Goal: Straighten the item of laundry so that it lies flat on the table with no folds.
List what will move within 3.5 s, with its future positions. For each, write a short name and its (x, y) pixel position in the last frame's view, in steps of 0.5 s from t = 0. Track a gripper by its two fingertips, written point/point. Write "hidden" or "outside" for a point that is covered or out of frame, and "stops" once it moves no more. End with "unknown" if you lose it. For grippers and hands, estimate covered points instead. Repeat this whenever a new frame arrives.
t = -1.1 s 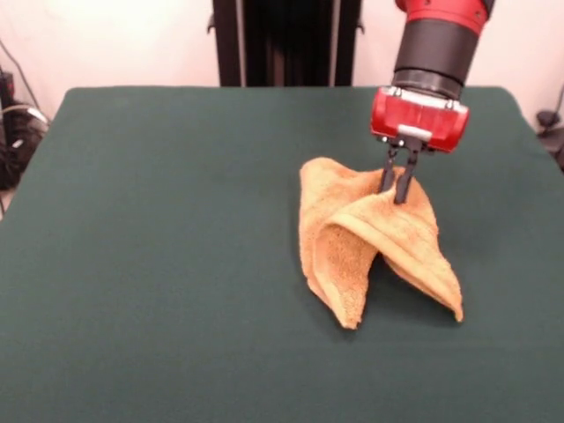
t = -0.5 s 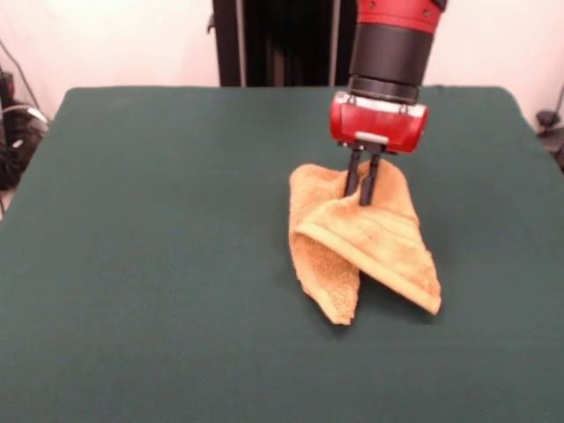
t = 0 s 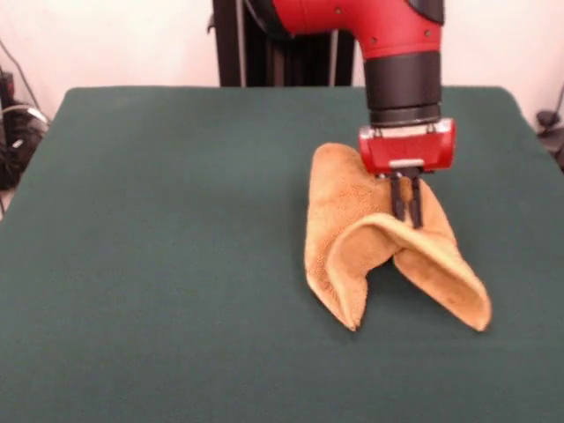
orange towel: (386, 232) (430, 225) (486, 221) (474, 220) (471, 223) (442, 234) (323, 260) (273, 256)
gripper: (397, 221)/(397, 221) (458, 230)/(458, 230) (548, 216)/(548, 216) (529, 224)/(529, 224) (529, 232)/(529, 232) (520, 242)/(520, 242) (379, 267)/(379, 267) (312, 265)/(312, 265)

